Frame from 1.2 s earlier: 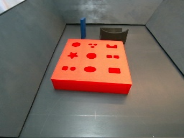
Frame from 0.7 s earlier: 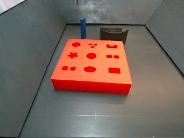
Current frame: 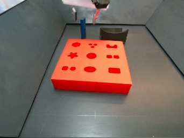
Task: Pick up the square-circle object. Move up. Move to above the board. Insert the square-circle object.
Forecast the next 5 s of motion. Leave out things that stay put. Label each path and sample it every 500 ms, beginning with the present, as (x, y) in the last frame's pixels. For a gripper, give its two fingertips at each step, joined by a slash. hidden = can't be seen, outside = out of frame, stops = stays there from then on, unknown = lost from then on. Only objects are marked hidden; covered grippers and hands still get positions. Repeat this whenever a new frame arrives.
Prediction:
blue two-pronged square-circle peg: (83, 29) (83, 28) (83, 27) (83, 22) (83, 16) (86, 4) (87, 1) hidden hidden hidden hidden
gripper: (94, 24)/(77, 21) (88, 27)/(80, 25) (88, 25)/(81, 24) (88, 24)/(81, 23) (88, 14)/(81, 13) (91, 1)/(83, 1) outside outside outside outside outside

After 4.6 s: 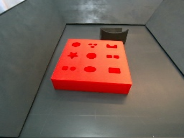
blue two-pronged square-circle peg: hidden hidden hidden (83, 8) (83, 26) (82, 36) (77, 42) (71, 49) (68, 54) (65, 57) (65, 65)
gripper: outside outside outside (90, 2)/outside (87, 25)/(81, 20) (83, 37)/(83, 31) (75, 43)/(78, 37) (69, 48)/(73, 41) (68, 55)/(71, 47) (62, 57)/(66, 50) (64, 67)/(67, 59)

